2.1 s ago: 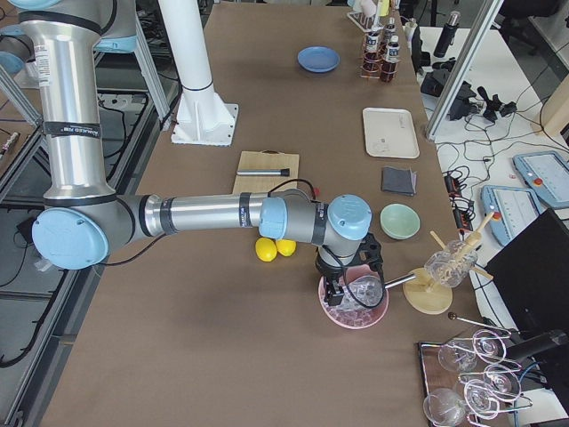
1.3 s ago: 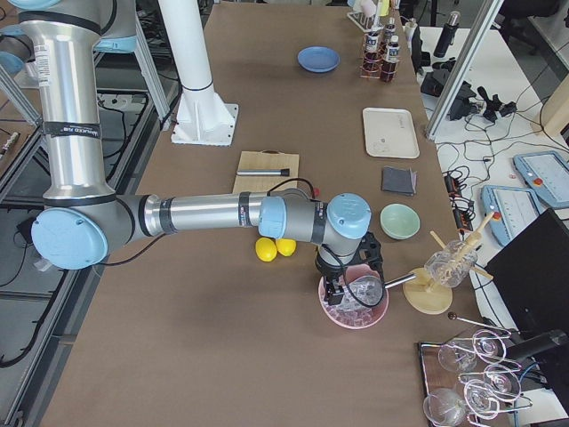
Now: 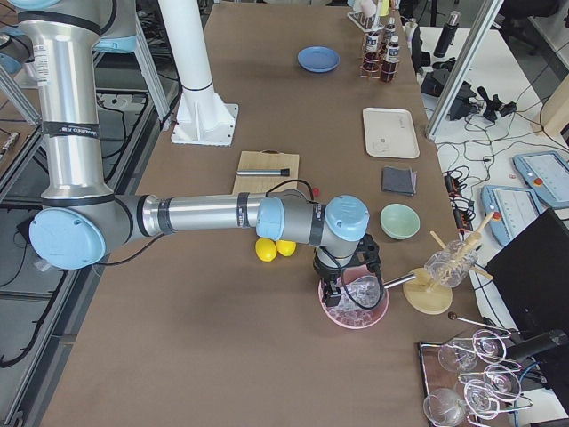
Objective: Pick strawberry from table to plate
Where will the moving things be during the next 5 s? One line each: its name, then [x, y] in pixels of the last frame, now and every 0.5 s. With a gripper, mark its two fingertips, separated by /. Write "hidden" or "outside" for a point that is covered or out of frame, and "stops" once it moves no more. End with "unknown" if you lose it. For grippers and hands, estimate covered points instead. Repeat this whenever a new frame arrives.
blue plate: [318, 59] [318, 59] [318, 59] [318, 59] [318, 59] [318, 59] [318, 59] [319, 60] [321, 63] [322, 66] [318, 80]
robot's left gripper: outside outside outside outside [318, 17]/[318, 23] [320, 35]/[319, 41] [316, 45]/[315, 50] [315, 51]/[314, 52] [314, 52]/[314, 53] [318, 57]/[318, 57] [315, 71]/[315, 71]
robot's right gripper: [318, 268]/[326, 300] [321, 263]/[328, 294] [323, 220]/[325, 249] [322, 183]/[322, 208] [319, 187]/[322, 212] [318, 210]/[325, 236] [317, 214]/[325, 241] [319, 206]/[326, 232] [324, 183]/[329, 207] [323, 165]/[327, 186] [326, 171]/[330, 191]

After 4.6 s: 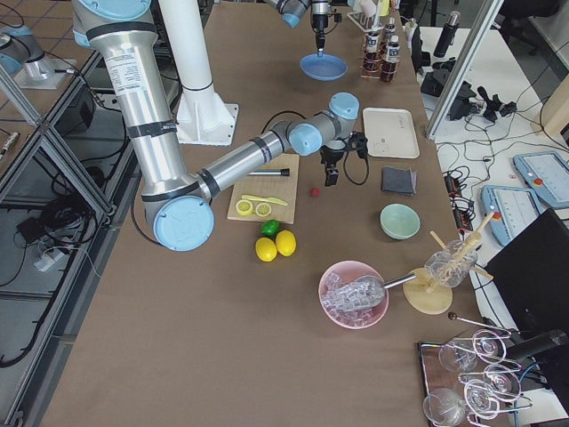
red strawberry: [315, 191] [315, 191] [315, 191] [315, 191] hidden hidden hidden hidden [298, 121] stops
blue plate: [323, 67] [317, 83] [311, 100] [305, 109] [303, 113] [300, 118] stops
robot's left gripper: [318, 59]/[318, 59] [314, 73]/[314, 73] [305, 88]/[305, 88] [299, 96]/[299, 97] [296, 102]/[296, 103] [294, 105]/[294, 105] [296, 98]/[299, 104] [313, 74]/[315, 83] [319, 66]/[320, 75] stops
robot's right gripper: [323, 165]/[327, 185] [326, 173]/[329, 192] [320, 180]/[324, 199] [315, 183]/[318, 200] [315, 185]/[316, 193] [315, 168]/[316, 175] [315, 138]/[315, 145] [305, 117]/[305, 123] [300, 116]/[299, 122] stops

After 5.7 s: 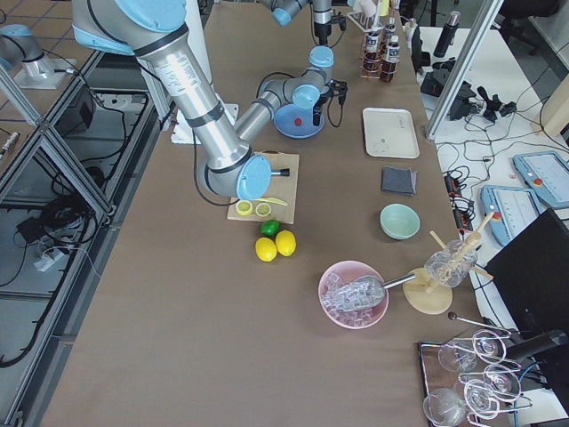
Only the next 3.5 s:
robot's left gripper: [321, 57]/[323, 66] [327, 32]/[327, 41] [329, 11]/[327, 19] outside/[321, 5] outside outside stops
robot's right gripper: [318, 108]/[316, 125] [332, 138]/[334, 159] [332, 200]/[341, 225] [328, 265]/[341, 297] [323, 289]/[336, 322] stops

